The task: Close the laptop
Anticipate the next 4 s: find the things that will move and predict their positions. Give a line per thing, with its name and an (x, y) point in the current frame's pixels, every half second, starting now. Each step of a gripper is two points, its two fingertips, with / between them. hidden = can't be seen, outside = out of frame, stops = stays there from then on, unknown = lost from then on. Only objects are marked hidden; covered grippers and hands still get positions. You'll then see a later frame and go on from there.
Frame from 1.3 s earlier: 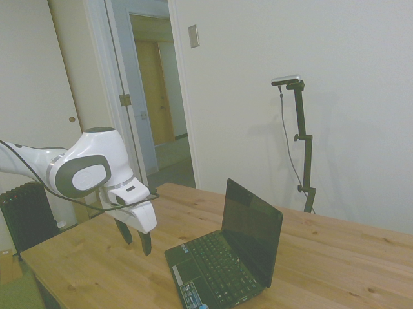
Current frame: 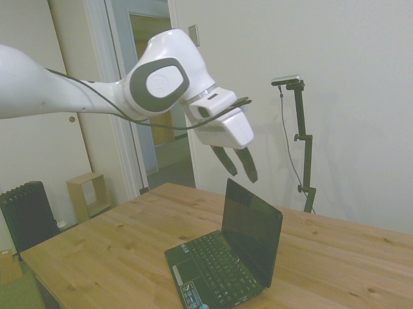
black laptop: (228, 250) (228, 250) (228, 250) (228, 250) (228, 250) (228, 250) (226, 250) (219, 256) (214, 268)
gripper: (250, 178)/(232, 173) (284, 190)/(265, 180) (279, 204)/(262, 192) (274, 212)/(258, 198) (272, 210)/(259, 199) (268, 207)/(263, 203) (255, 199)/(255, 199) (220, 209)/(220, 209) (195, 244)/(195, 244)

